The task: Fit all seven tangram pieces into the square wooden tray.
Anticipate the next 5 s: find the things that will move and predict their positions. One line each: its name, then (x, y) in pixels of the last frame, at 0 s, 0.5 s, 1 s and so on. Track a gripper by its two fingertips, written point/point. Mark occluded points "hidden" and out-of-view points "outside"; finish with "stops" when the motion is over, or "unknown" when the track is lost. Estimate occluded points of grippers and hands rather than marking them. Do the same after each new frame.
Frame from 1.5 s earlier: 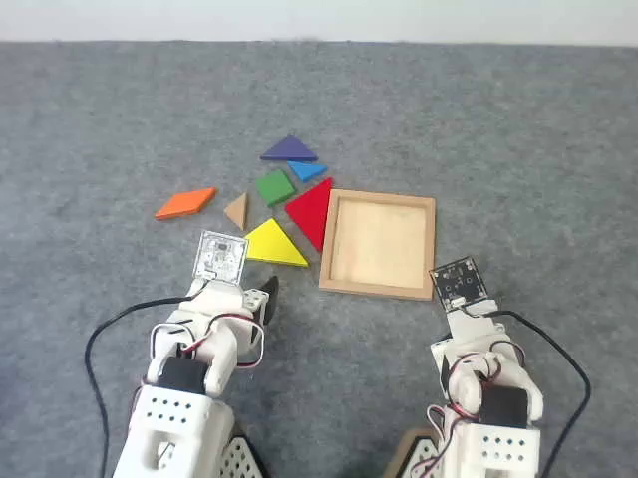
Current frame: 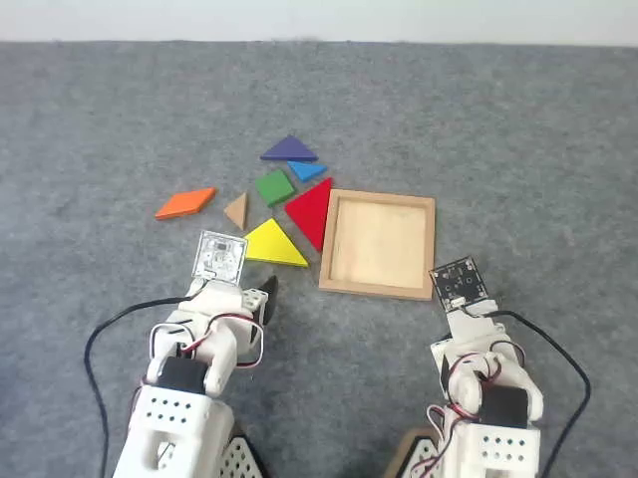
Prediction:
large yellow triangle: (267, 246) (267, 246) (267, 246) (267, 246) (267, 246) (267, 246) (269, 244) (269, 242) (272, 231) stops
left gripper: (229, 276)/(274, 277) (211, 272)/(254, 272) (193, 268)/(234, 267) (200, 231)/(243, 235) (226, 234)/(273, 261) (234, 213)/(264, 251) (251, 217)/(268, 265) (267, 214)/(280, 259) (263, 205)/(273, 247) (260, 200)/(279, 233) (259, 199)/(293, 219)

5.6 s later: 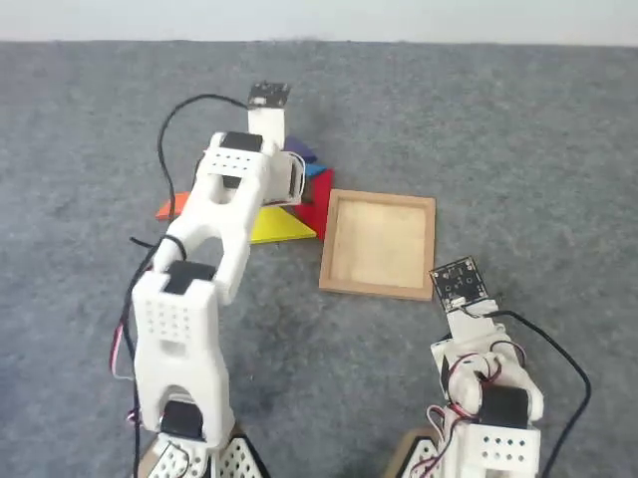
large yellow triangle: (273, 226) (262, 238) (246, 257) (246, 257) (246, 257) (246, 257) (247, 257) stops
left gripper: (257, 197)/(310, 201) (241, 211)/(287, 217) (230, 230)/(275, 249) (224, 230)/(270, 263) (227, 232)/(255, 284) (225, 234)/(243, 289) (226, 233)/(243, 286) (226, 232)/(242, 283) (227, 231)/(243, 280) (229, 229)/(246, 278) (236, 227)/(251, 275)

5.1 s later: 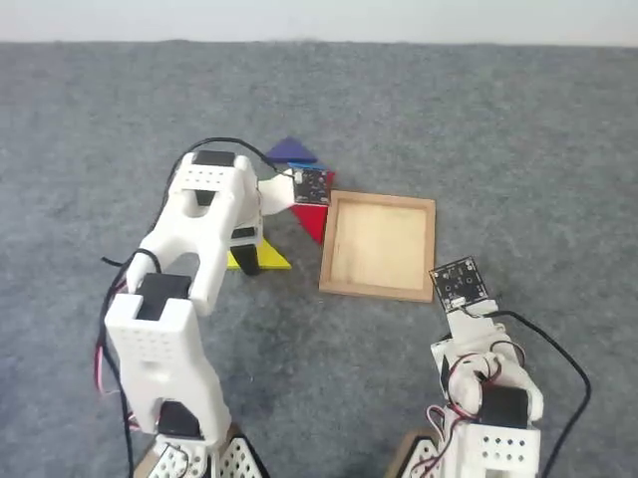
large yellow triangle: (249, 252) (250, 250) (254, 249) (259, 251) (263, 255) (262, 254) (260, 251) (262, 264) (267, 286) (269, 282) (274, 259)
left gripper: (237, 227)/(252, 275) (233, 226)/(248, 272) (234, 227)/(246, 269) (242, 227)/(253, 267) (254, 225)/(265, 265) (259, 227)/(267, 278) (253, 227)/(259, 261) (255, 241)/(258, 260) (261, 276)/(262, 293) (259, 288)/(265, 303) (268, 269)/(279, 281)

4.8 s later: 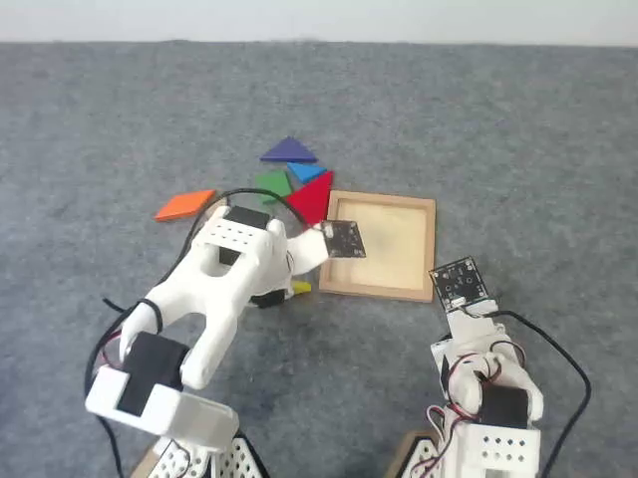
large yellow triangle: (269, 279) (281, 229) (324, 227) (328, 221) (328, 218) (334, 227) (347, 232) (370, 239) (369, 237) (335, 228) (331, 224)
left gripper: (258, 290)/(266, 305) (282, 239)/(298, 246) (331, 231)/(347, 237) (333, 221)/(349, 226) (331, 216)/(347, 220) (338, 223)/(354, 228) (352, 229)/(367, 236) (375, 239)/(389, 249) (373, 241)/(388, 251) (336, 226)/(353, 231) (328, 221)/(346, 227)

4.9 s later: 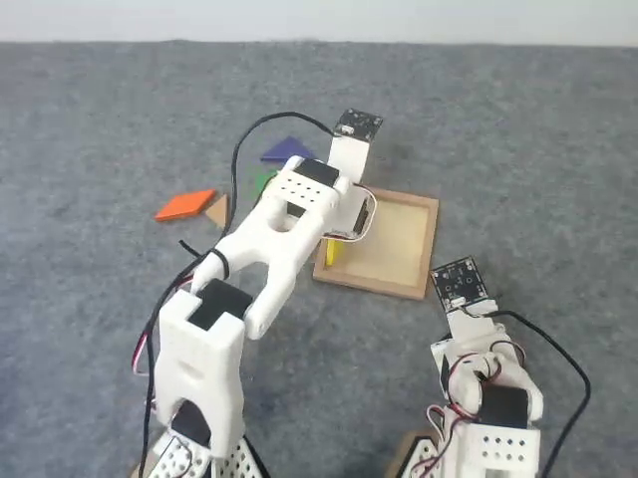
large yellow triangle: (330, 224) (333, 226) (335, 227) (339, 228) (347, 232) (352, 234) (345, 231) (346, 232) (342, 238) (335, 247) (335, 247)
large red triangle: hidden hidden hidden (312, 203) (312, 203) (312, 203) (312, 203) (312, 203) (306, 208) (296, 215) (296, 215)
square wooden tray: (378, 239) (378, 239) (378, 239) (378, 239) (378, 239) (378, 239) (378, 239) (378, 239) (373, 243) (365, 248) (365, 248)
left gripper: (326, 220)/(344, 225) (335, 224)/(356, 233) (344, 228)/(368, 240) (351, 232)/(376, 248) (347, 231)/(373, 246) (345, 227)/(372, 244) (353, 232)/(379, 250) (353, 228)/(378, 246) (335, 220)/(359, 236) (296, 208)/(322, 219) (266, 203)/(298, 211)

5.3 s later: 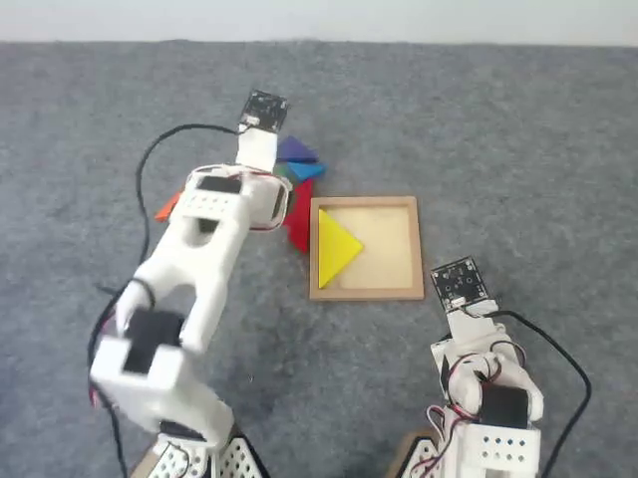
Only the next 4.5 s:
large red triangle: (296, 215) (296, 215) (296, 217) (290, 231) (276, 236) (263, 241) (259, 242) (246, 243) (239, 239) (233, 236)
left gripper: (247, 200)/(282, 208) (253, 194)/(293, 201) (262, 204)/(307, 214) (259, 214)/(306, 228) (243, 222)/(289, 236) (227, 229)/(272, 244) (226, 235)/(271, 251) (213, 238)/(258, 256) (209, 236)/(253, 259) (205, 223)/(244, 251)

